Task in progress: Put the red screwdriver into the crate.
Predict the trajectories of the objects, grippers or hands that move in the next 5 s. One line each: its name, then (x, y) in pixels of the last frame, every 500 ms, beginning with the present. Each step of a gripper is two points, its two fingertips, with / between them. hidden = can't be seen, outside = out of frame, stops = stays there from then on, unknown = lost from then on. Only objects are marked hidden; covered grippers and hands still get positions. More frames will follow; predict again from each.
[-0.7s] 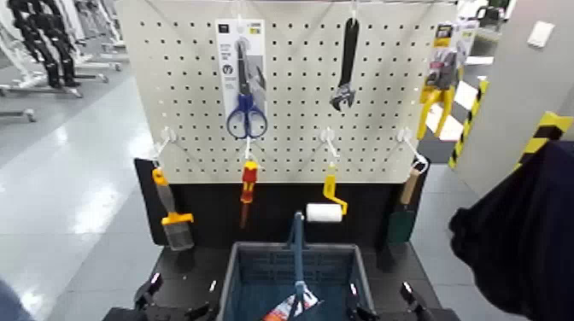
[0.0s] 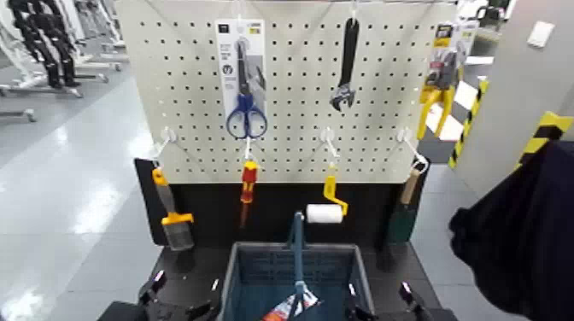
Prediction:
red screwdriver: (248, 188) (249, 188) (250, 188) (252, 188) (249, 188) (250, 188) (252, 188) (255, 188) (259, 188) (262, 189) (265, 190)
robot's left gripper: (163, 278)/(217, 286) (174, 252)/(221, 266) (192, 219)/(233, 238) (208, 196)/(244, 217) (225, 182)/(258, 203) (237, 181)/(265, 200) (253, 182)/(265, 190) (255, 183)/(260, 186) (259, 182)/(264, 185) (269, 179)/(274, 183) (268, 185)/(274, 188)

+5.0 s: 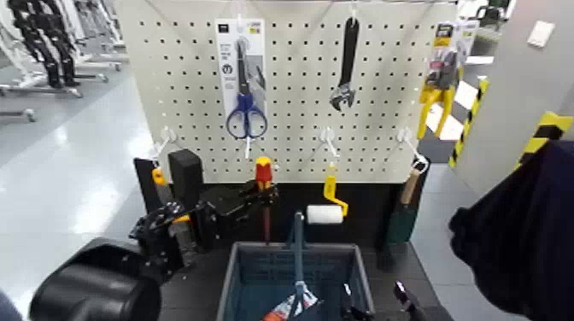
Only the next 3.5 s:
red screwdriver: (265, 190) (259, 214) (260, 237) (264, 260) (263, 288) (259, 310) stops
robot's left gripper: (268, 185)/(274, 188) (258, 203)/(264, 205) (263, 235)/(268, 236) (266, 251)/(271, 252) (255, 251)/(275, 252) (240, 236)/(271, 242) (208, 226)/(250, 237) (175, 250)/(225, 260)

